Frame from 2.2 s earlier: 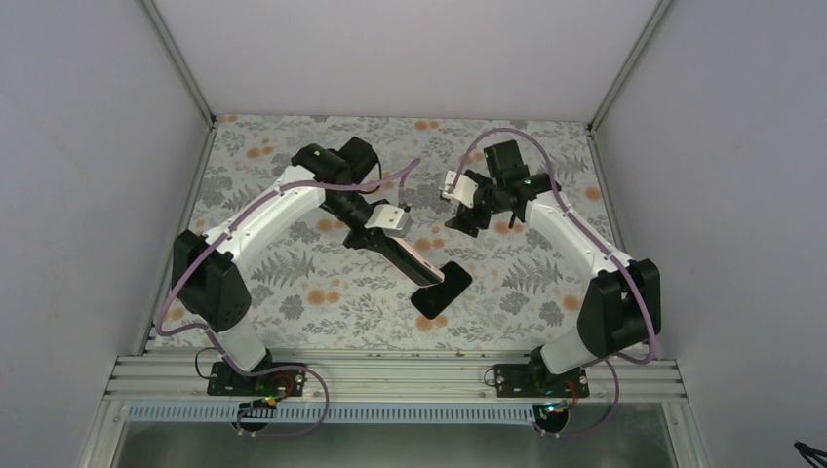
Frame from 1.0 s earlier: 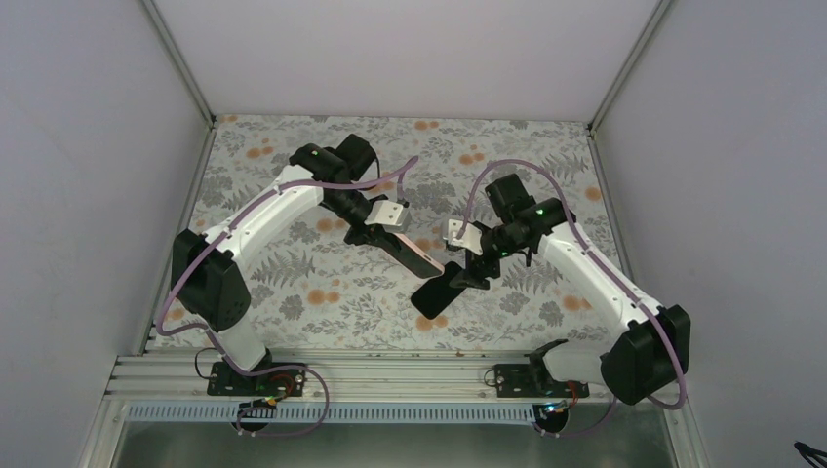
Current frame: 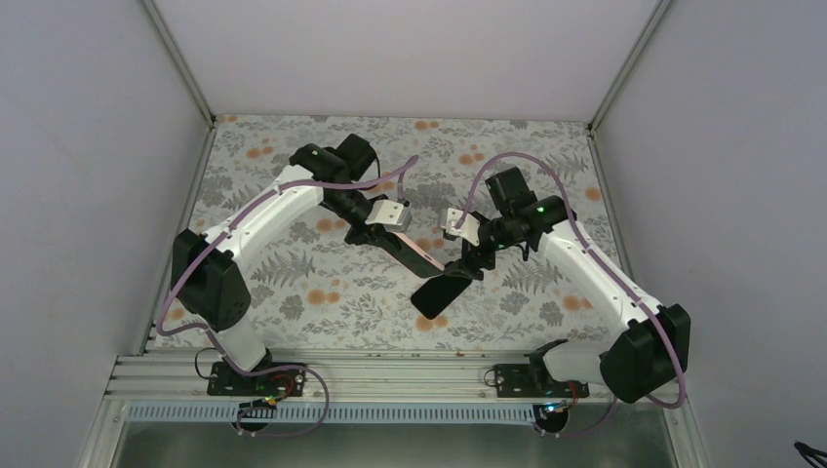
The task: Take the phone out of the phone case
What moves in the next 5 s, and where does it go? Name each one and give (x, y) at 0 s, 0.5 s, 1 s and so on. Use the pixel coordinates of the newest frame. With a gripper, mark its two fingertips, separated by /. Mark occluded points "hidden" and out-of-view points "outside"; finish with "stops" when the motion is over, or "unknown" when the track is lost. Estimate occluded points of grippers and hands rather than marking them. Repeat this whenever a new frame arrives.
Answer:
black phone: (408, 252) (407, 249) (406, 246) (406, 241) (409, 232) (414, 220) (428, 187) (449, 134) (451, 113) stops
pink phone case: (410, 252) (408, 249) (407, 246) (407, 241) (410, 232) (414, 220) (428, 187) (451, 134) (452, 113) stops
robot's left gripper: (400, 246)/(399, 250) (400, 246)/(399, 250) (397, 242)/(395, 246) (397, 239)/(395, 243) (401, 233)/(399, 238) (398, 232)/(397, 236) (409, 151)/(414, 175) (428, 133)/(439, 154) (445, 134)/(459, 151) stops
robot's right gripper: (445, 273)/(448, 237) (444, 272)/(447, 236) (442, 262)/(450, 226) (440, 256)/(449, 222) (429, 248)/(438, 212) (419, 245)/(420, 231) (443, 206)/(443, 204) (459, 142)/(461, 142) (459, 130)/(461, 131) stops

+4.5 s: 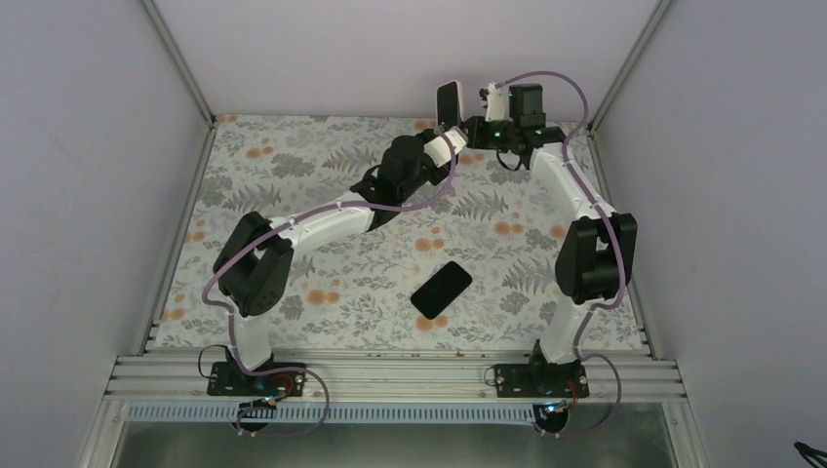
black phone: (450, 111) (448, 109) (445, 110) (439, 110) (433, 112) (427, 112) (383, 128) (335, 225) hidden hidden hidden
pink phone case: (451, 111) (450, 109) (446, 110) (441, 110) (436, 112) (443, 115) (480, 145) (496, 232) (497, 245) (497, 259) (498, 260)
robot's left gripper: (444, 129)/(459, 146) (442, 133)/(457, 150) (439, 129)/(455, 145) (432, 127)/(446, 140) (430, 129)/(434, 132) (421, 128)/(424, 131) (377, 137)/(380, 139) (338, 225)/(339, 228) (360, 259)/(357, 279) (394, 252)/(391, 275) (410, 282)/(410, 282)
robot's right gripper: (455, 131)/(457, 131) (453, 129)/(455, 129) (449, 131)/(451, 131) (443, 131)/(445, 131) (436, 129)/(438, 129) (439, 131)/(441, 130) (489, 158)/(491, 157) (508, 244)/(509, 244) (510, 267)/(517, 266) (517, 257)/(526, 250) (482, 289)/(482, 288)

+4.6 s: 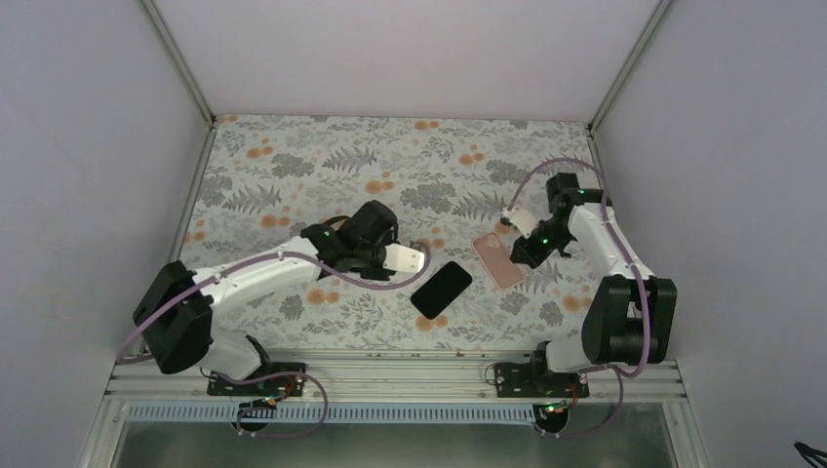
phone with black case: (441, 290) (440, 289) (440, 288) (439, 287) (440, 285) (441, 283) (442, 283) (441, 284) (439, 283) (435, 260) (427, 239)
robot's left gripper: (400, 254)/(400, 262) (411, 281)/(411, 281) (413, 301)/(413, 302) (426, 310)/(426, 310) (441, 300)/(440, 303) (418, 227)/(413, 271) (363, 187)/(376, 226) (359, 188)/(375, 224) (379, 190)/(392, 222) (391, 208)/(399, 229) (399, 206)/(408, 219)
robot's right gripper: (513, 260)/(515, 259) (478, 291)/(478, 290) (470, 293)/(470, 293) (447, 271)/(447, 270) (427, 249)/(432, 244) (445, 272)/(462, 244) (436, 292)/(453, 261) (439, 302)/(455, 270) (442, 297)/(452, 274) (439, 277)/(452, 251) (430, 254)/(444, 227)

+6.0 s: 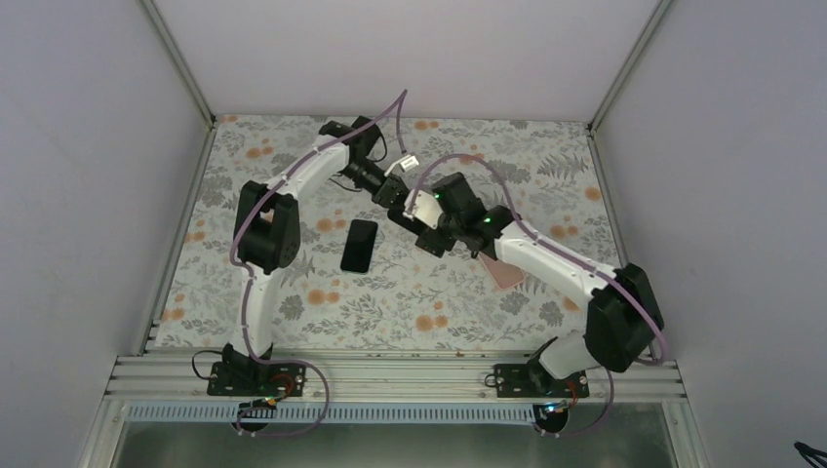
phone with black case: (419, 226) (416, 224) (411, 233) (411, 233) (411, 233) (412, 239) (412, 236) (414, 227) (418, 224) (416, 269) (413, 263)
robot's left gripper: (417, 208)/(417, 209) (412, 199)/(412, 202) (411, 228)/(410, 232) (412, 222)/(411, 226) (414, 229)/(413, 234) (407, 237)/(405, 242) (406, 222)/(405, 226) (407, 226)/(405, 230) (417, 211)/(416, 216) (415, 273)/(413, 277) (406, 239)/(404, 243)
robot's right gripper: (423, 236)/(442, 200) (456, 244)/(469, 207) (450, 235)/(459, 201) (453, 252)/(455, 220) (448, 252)/(450, 222) (467, 229)/(472, 203) (449, 266)/(449, 232) (440, 252)/(443, 220) (452, 228)/(453, 201) (476, 181)/(482, 151) (465, 249)/(467, 216)

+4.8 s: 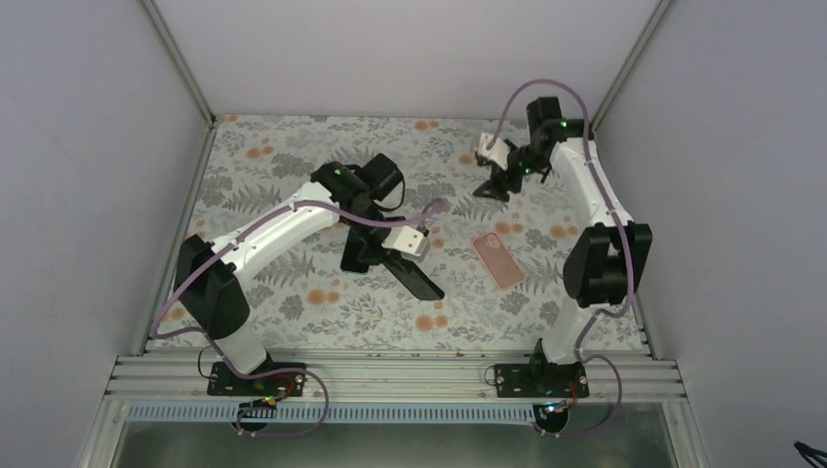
phone with black case: (411, 273) (415, 251) (415, 249) stops
robot's left gripper: (411, 267)/(408, 271) (410, 240)/(408, 244) stops
robot's right gripper: (474, 195)/(479, 165) (457, 257)/(461, 222) (449, 264)/(452, 230) (450, 274)/(454, 241) (450, 269)/(455, 235) (451, 267)/(456, 235) (451, 268)/(456, 236) (450, 270)/(454, 238) (449, 270)/(453, 237) (448, 266)/(454, 235) (447, 256)/(456, 225)

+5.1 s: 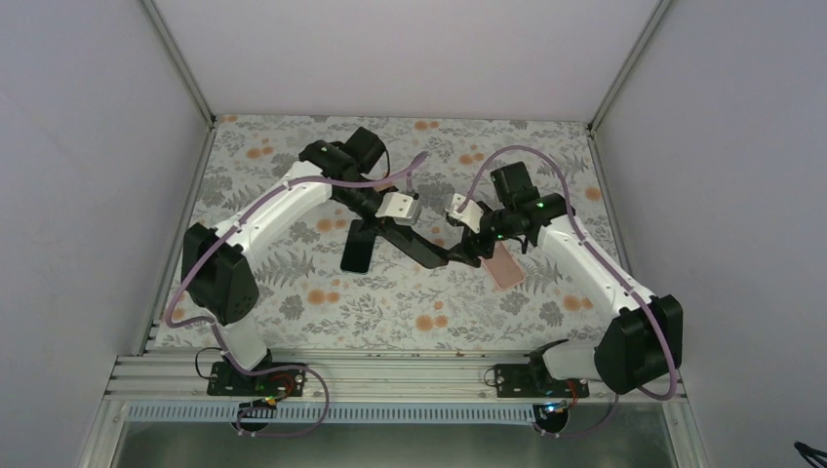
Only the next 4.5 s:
phone with black case: (412, 243) (409, 235) (411, 221) (442, 160) (459, 119) (458, 117) (456, 116) (454, 116) (451, 115) (453, 106)
robot's left gripper: (413, 238)/(411, 242) (406, 229)/(405, 233) (417, 183)/(416, 215) (405, 124)/(422, 164) (432, 134)/(455, 163) (440, 119)/(466, 145) (445, 124)/(470, 150) (443, 125)/(469, 150) (440, 126)/(465, 149) (439, 128)/(458, 144)
robot's right gripper: (444, 256)/(452, 224) (423, 243)/(427, 215) (423, 230)/(423, 229) (460, 185)/(461, 184) (470, 127)/(471, 127) (467, 133)/(468, 133) (467, 132)/(468, 132) (464, 133)/(465, 133) stops

